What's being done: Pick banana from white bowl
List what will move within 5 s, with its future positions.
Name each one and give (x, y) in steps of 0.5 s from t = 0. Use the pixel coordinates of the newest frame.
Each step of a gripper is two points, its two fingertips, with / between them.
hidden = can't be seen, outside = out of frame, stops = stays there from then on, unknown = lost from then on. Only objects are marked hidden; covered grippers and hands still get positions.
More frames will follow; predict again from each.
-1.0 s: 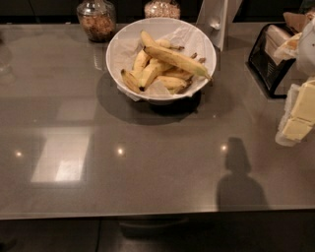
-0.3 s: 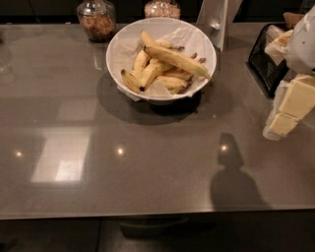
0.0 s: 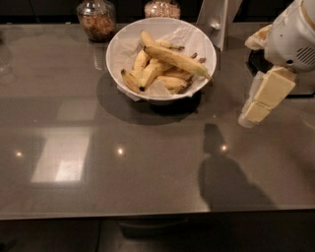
robot gripper: (245, 124)/(246, 44) (241, 121)/(245, 42) (232, 116)/(239, 42) (222, 111)/(231, 40) (220, 107)/(230, 35) (200, 95)/(211, 29) (185, 80)/(193, 36) (175, 68)/(179, 45) (170, 67)/(173, 43) (170, 66)/(174, 44) (173, 67)/(177, 47)

